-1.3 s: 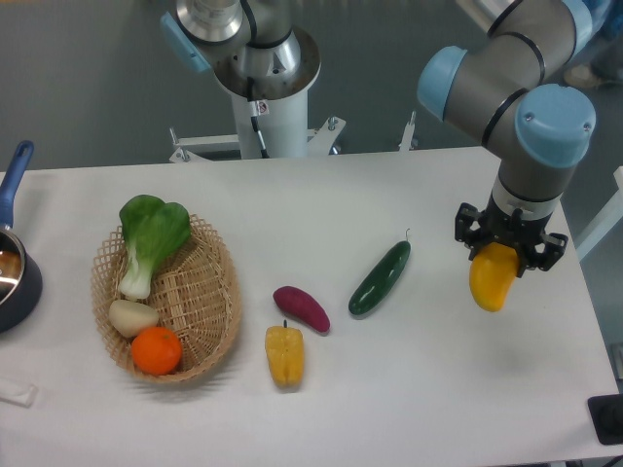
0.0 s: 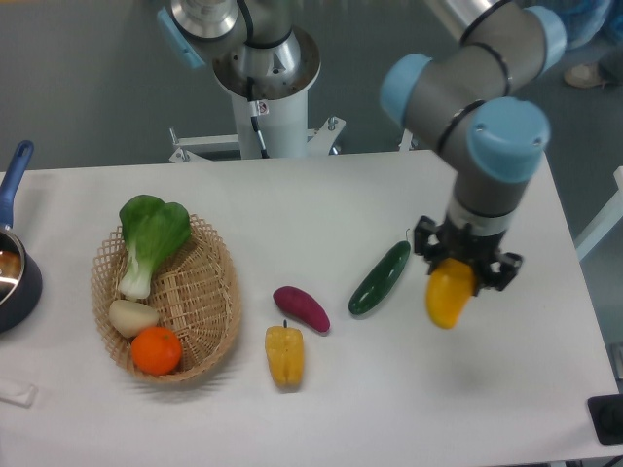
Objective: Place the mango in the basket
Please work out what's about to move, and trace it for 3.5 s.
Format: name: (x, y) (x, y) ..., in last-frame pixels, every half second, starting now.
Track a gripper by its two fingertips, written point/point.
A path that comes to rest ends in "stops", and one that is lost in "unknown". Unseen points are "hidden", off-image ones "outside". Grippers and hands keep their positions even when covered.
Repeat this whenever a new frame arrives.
yellow mango: (452, 291) (376, 310) (290, 312) (238, 309) (213, 303) (188, 296) (190, 303) (193, 302)
gripper: (477, 280)/(456, 272) (398, 301)/(379, 292) (314, 313)/(297, 301) (236, 302)/(221, 289) (207, 285)/(193, 270) (216, 303)/(183, 267) (214, 297)/(180, 261) (281, 290)/(239, 259)

